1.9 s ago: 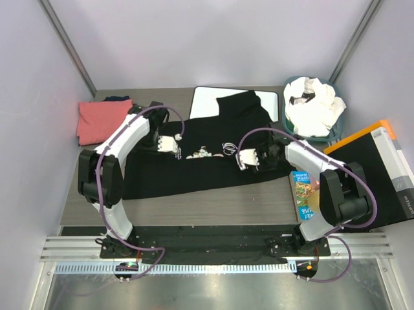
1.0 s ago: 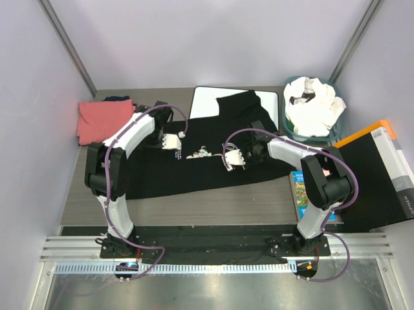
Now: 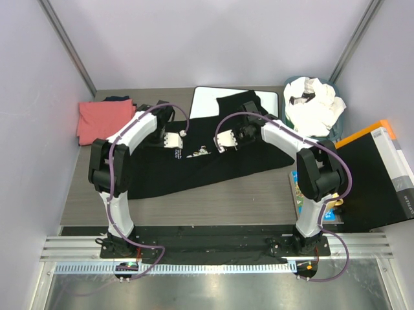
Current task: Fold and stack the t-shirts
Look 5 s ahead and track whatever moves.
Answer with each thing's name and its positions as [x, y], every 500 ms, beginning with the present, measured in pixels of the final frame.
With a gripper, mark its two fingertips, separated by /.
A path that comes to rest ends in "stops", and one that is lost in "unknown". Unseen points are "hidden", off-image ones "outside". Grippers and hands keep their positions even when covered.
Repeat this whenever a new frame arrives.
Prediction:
robot's left gripper: [141, 146]/[141, 149] [142, 146]/[142, 149] [143, 147]/[144, 150] [145, 154]/[145, 154] [143, 167]/[143, 167] [152, 170]/[152, 170] [152, 175]/[152, 175] [151, 175]/[151, 175] stops
robot's right gripper: [240, 139]/[239, 136] [235, 131]/[234, 129] [233, 116]/[234, 105] [260, 126]/[260, 126] [275, 158]/[275, 158] [277, 166]/[277, 166] [279, 165]/[279, 165] [284, 174]/[284, 174] [270, 124]/[272, 120] [254, 135]/[254, 133] [245, 138]/[245, 136]

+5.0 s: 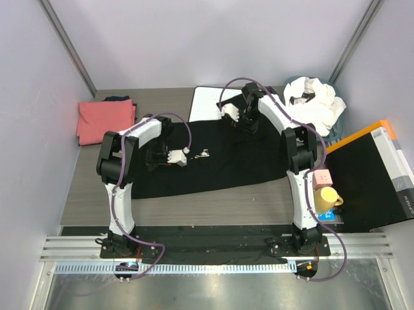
robot's right gripper: [245, 137]/[245, 136] [240, 134]/[240, 133] [234, 129]/[234, 128] [226, 128]/[228, 120] [225, 126]/[228, 118] [223, 125]/[225, 118] [224, 137]/[226, 129] [224, 134]/[225, 134] [221, 132]/[222, 131] [217, 132]/[218, 127] [226, 118]/[227, 116]

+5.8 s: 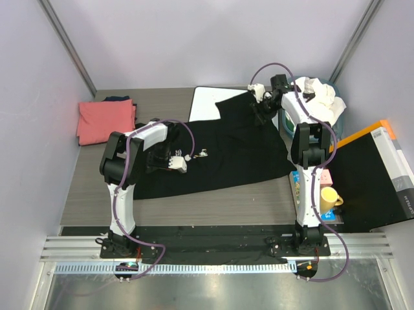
robot's left gripper: [147, 174]/[147, 174] [149, 170]/[149, 170] [151, 169]/[151, 169] [153, 169]/[153, 169] [156, 168]/[156, 168] [157, 169]/[157, 169] [157, 169]/[157, 169] [157, 169]/[157, 169] [158, 169]/[158, 169] [158, 169]/[158, 169] [153, 171]/[153, 171]
robot's right gripper: [254, 125]/[260, 120] [255, 129]/[260, 126] [256, 129]/[256, 129] [257, 123]/[257, 123] [254, 117]/[254, 117] [249, 113]/[249, 113] [247, 110]/[252, 105] [239, 106]/[242, 102] [216, 122]/[219, 118] [220, 131]/[223, 127] [222, 130]/[222, 130]

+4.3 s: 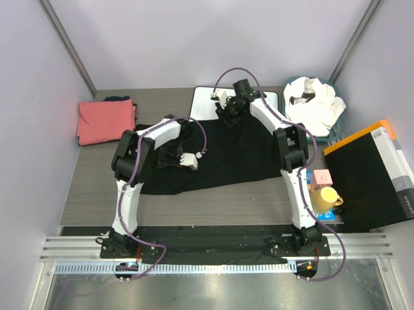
black t-shirt: [215, 149] [214, 149] [213, 150] [212, 151] [211, 152] [211, 152] [211, 152] [210, 153] [209, 154] stops
robot's left gripper: [158, 169]/[158, 169] [157, 170]/[157, 170] [146, 171]/[146, 171] [138, 181]/[138, 181] [136, 183]/[136, 183] [137, 181]/[137, 181] [141, 174]/[141, 174] [137, 179]/[137, 179] [131, 189]/[131, 189] [136, 189]/[136, 189] [130, 191]/[130, 191]
robot's right gripper: [220, 128]/[222, 124] [221, 131]/[222, 129] [222, 130]/[222, 130] [220, 130]/[220, 129] [218, 125]/[218, 125] [211, 127]/[214, 122] [242, 108]/[243, 108] [264, 158]/[264, 158] [265, 160]/[265, 160] [265, 158]/[265, 158] [256, 150]/[256, 150]

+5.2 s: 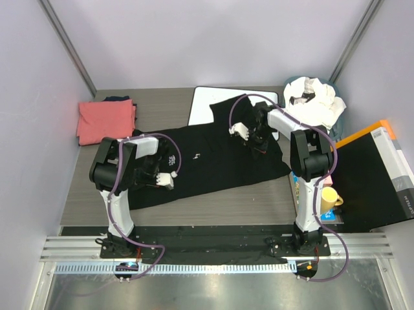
black t-shirt: [206, 156] [200, 164] [198, 165] stops
robot's left gripper: [131, 192]/[131, 192] [135, 212]/[135, 212] [145, 152]/[146, 154] [112, 157]/[117, 158] [115, 153]/[121, 154] [116, 161]/[121, 162] [114, 159]/[121, 161] [116, 152]/[123, 155] [117, 149]/[123, 152] [121, 151]/[121, 151] [125, 153]/[125, 153]
robot's right gripper: [255, 158]/[255, 158] [255, 159]/[255, 159] [251, 138]/[253, 131] [247, 112]/[253, 102] [245, 107]/[253, 96] [244, 107]/[252, 96] [244, 106]/[252, 95] [242, 105]/[250, 93] [242, 105]/[250, 93] [235, 95]/[247, 84] [230, 98]/[242, 92]

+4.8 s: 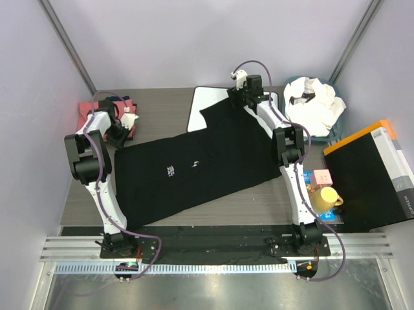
black t-shirt: [196, 163] [196, 163] [196, 163] [196, 162] [196, 150] [194, 155] [197, 161] [197, 163] stops
robot's left gripper: [122, 151]/[122, 151] [125, 150]/[125, 150] [126, 149]/[126, 149] [126, 149]/[126, 149] [117, 136]/[117, 136] [119, 142]/[119, 142] [125, 158]/[125, 158] [125, 161]/[125, 161] [123, 160]/[123, 160] [124, 162]/[125, 164] [123, 154]/[124, 156]
robot's right gripper: [231, 102]/[243, 94] [229, 100]/[239, 95] [231, 102]/[231, 102] [231, 99]/[231, 99] [239, 72]/[239, 72] [247, 92]/[247, 92] [255, 102]/[255, 102] [257, 122]/[257, 122] [260, 132]/[260, 132] [262, 138]/[262, 136] [265, 142]/[263, 134]

